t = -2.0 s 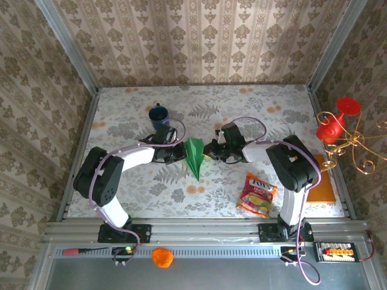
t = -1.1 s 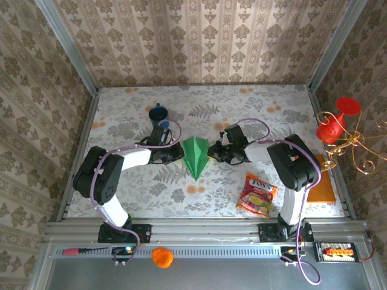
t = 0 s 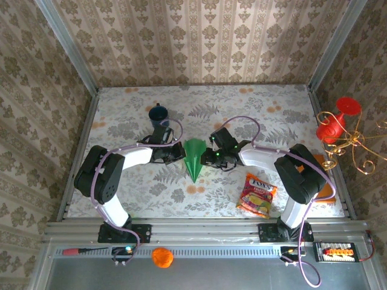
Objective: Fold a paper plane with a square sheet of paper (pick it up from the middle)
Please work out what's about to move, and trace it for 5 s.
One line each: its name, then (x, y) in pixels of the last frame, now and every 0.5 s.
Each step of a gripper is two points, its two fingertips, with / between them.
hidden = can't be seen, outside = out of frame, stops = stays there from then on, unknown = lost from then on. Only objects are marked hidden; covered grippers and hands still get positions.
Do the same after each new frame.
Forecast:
green paper plane: (194, 156) (194, 156) (194, 156) (194, 157) (194, 157) (194, 158) (195, 158) (195, 158) (202, 158) (206, 158) (207, 158)
robot's left gripper: (185, 155)/(185, 155) (185, 155)/(185, 155) (185, 155)/(185, 155) (186, 155)/(186, 155) (187, 155)/(187, 155) (188, 155)/(188, 155) (188, 154)/(188, 154) (188, 154)/(189, 154) (177, 151)/(183, 147) (165, 154)/(176, 148) (160, 153)/(174, 147)
robot's right gripper: (203, 162)/(206, 162) (202, 163)/(204, 163) (198, 163)/(201, 164) (192, 166)/(199, 167) (191, 167)/(200, 167) (192, 167)/(201, 167) (195, 167)/(201, 167) (193, 166)/(199, 167) (202, 166)/(205, 166) (206, 165)/(208, 165) (206, 165)/(209, 165)

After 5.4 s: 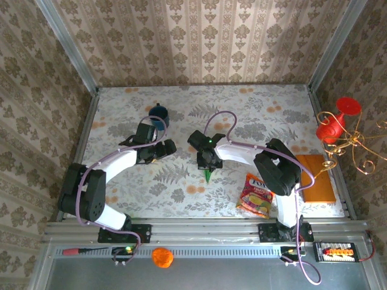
green paper plane: (207, 158) (203, 132) (202, 128) (203, 128) (206, 128) stops
robot's left gripper: (157, 156)/(173, 149) (146, 156)/(165, 149) (145, 157)/(164, 150) (146, 159)/(165, 152) (147, 160)/(166, 153) (148, 160)/(166, 153) (148, 160)/(166, 153) (146, 157)/(165, 150) (128, 145)/(148, 137) (99, 149)/(120, 139) (100, 146)/(122, 140)
robot's right gripper: (208, 165)/(209, 165) (205, 138)/(206, 138) (205, 135)/(206, 135) (205, 136)/(208, 136) (207, 137)/(212, 137) (208, 136)/(215, 136) (208, 136)/(216, 136) (207, 133)/(216, 133) (213, 121)/(231, 122) (242, 131)/(265, 131) (269, 132)/(292, 135)

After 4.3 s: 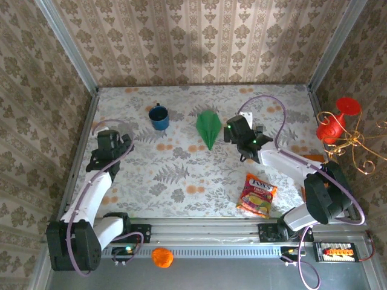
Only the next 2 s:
robot's left gripper: (104, 150)/(124, 140) (98, 147)/(119, 140) (104, 141)/(126, 137) (114, 142)/(135, 140) (115, 137)/(136, 136)
robot's right gripper: (233, 129)/(255, 129) (265, 129)/(288, 132) (264, 135)/(286, 137) (260, 135)/(282, 135) (263, 132)/(284, 133)

